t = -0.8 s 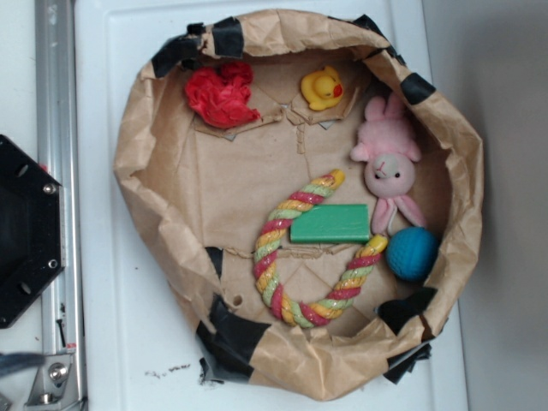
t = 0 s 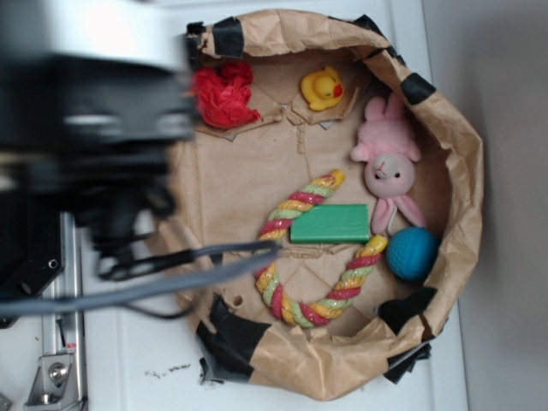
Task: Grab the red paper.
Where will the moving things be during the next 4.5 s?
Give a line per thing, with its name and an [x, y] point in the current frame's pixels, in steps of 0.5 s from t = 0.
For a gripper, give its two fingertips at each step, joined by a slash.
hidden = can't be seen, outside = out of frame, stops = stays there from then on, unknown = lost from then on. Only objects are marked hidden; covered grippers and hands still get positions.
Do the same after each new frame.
crumpled red paper: [222, 95] [222, 95] [222, 95] hidden [222, 95] hidden hidden hidden hidden [293, 154]
black robot gripper: [103, 150]/[111, 56] [207, 134]/[216, 40] [263, 128]/[274, 36] [246, 180]/[270, 98] [230, 190]/[263, 122] [215, 114]/[244, 63] [211, 106]/[230, 74] [255, 132]/[270, 103] [298, 185]/[315, 154] [295, 177]/[313, 143]

